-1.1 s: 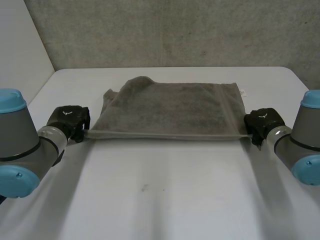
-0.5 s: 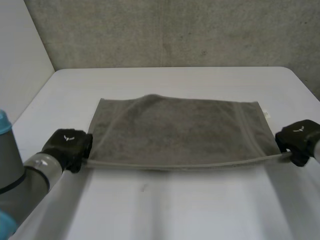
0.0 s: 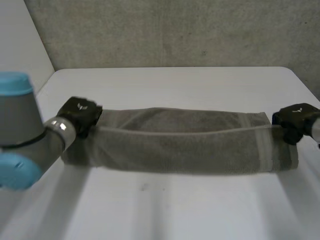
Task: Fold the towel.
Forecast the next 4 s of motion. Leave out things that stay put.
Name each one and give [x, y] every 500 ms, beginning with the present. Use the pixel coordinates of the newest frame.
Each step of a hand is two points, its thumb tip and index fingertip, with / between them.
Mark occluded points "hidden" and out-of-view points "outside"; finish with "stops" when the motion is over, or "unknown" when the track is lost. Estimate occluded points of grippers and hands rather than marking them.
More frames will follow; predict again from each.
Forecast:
gray towel: [181, 142] [184, 126] [183, 129] [183, 130] [192, 132] [204, 134] [215, 137] [198, 140] [198, 140]
left hand: [93, 128]/[98, 119] [111, 104]/[117, 94] [102, 111]/[111, 78] [92, 137]/[100, 91] [90, 145]/[98, 97] [90, 148]/[97, 100] [90, 151]/[97, 103] [91, 153]/[98, 104] [93, 155]/[101, 106]
right hand: [286, 136]/[275, 124] [273, 107]/[269, 95] [282, 112]/[275, 74] [274, 151]/[264, 114] [260, 141]/[249, 111] [246, 116]/[234, 92] [231, 91]/[218, 74] [183, 149]/[163, 112] [249, 161]/[241, 144]

